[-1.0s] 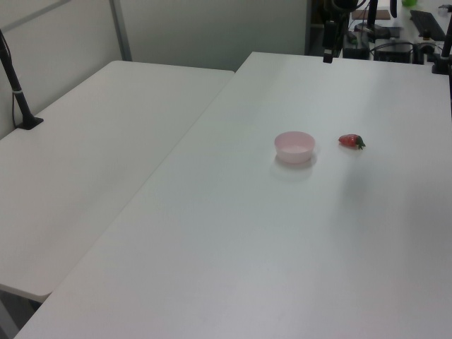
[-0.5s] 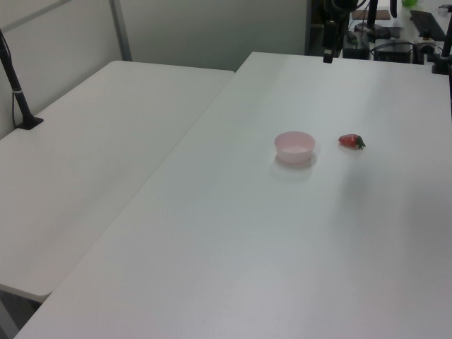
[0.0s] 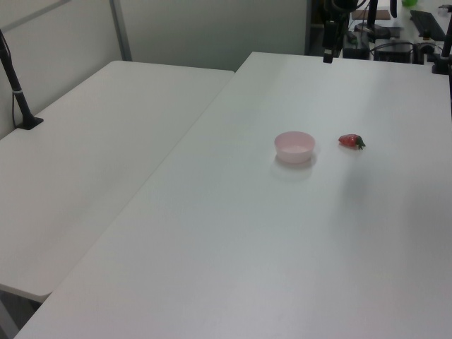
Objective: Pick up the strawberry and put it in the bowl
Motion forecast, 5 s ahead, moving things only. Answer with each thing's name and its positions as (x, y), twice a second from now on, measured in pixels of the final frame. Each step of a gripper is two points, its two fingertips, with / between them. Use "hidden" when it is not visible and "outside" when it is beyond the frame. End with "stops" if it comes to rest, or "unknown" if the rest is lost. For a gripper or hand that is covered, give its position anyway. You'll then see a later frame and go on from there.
red strawberry: (351, 141) (351, 141) (351, 141) (351, 141) (351, 141) (351, 141) (351, 141) (337, 131) (309, 116) (293, 139) (298, 146)
gripper: (337, 51)/(328, 63) (337, 51)/(328, 63) (338, 52)/(331, 64) (352, 62)/(350, 77) (356, 116)/(350, 133) (361, 130)/(353, 146) (354, 139)/(348, 148) (344, 133)/(339, 139) (310, 115)/(305, 120) (294, 136)/(286, 144) (300, 121)/(286, 134)

